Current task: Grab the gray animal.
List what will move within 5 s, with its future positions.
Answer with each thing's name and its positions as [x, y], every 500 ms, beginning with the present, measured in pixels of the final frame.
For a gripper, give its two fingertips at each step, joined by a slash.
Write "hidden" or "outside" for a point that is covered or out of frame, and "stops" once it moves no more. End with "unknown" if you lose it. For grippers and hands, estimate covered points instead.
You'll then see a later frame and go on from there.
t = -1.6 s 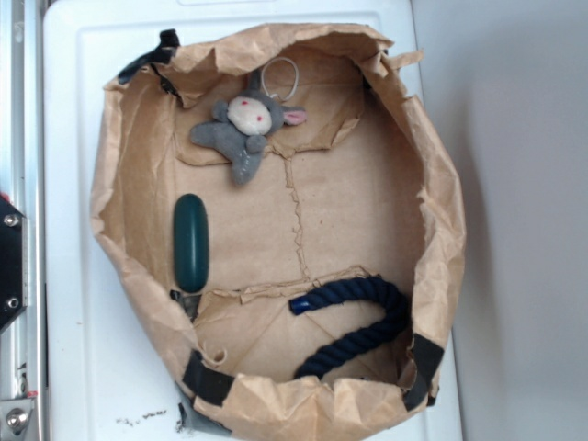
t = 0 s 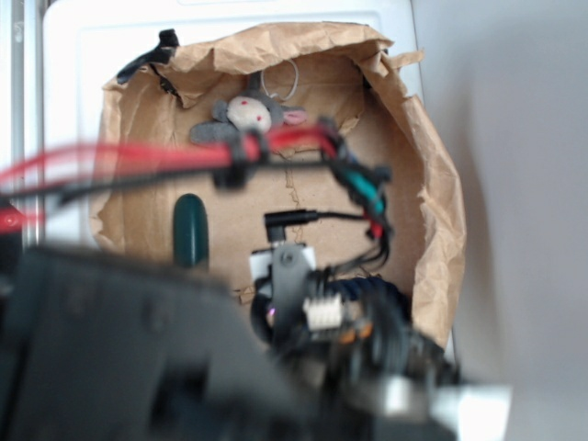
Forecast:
gray plush animal: [243, 129] hidden [243, 129] [243, 129] [243, 129] [243, 129] hidden [243, 129] hidden [232, 180] [195, 208]
black robot gripper: [285, 377]/[345, 395] [254, 247]/[318, 253] [202, 196]/[268, 219] [225, 183]/[289, 215] [224, 170]/[288, 203] [222, 140]/[285, 174] [217, 118]/[275, 153] [221, 117]/[267, 150] [234, 129]/[260, 145] [221, 165]/[247, 178] [190, 186]/[218, 198]

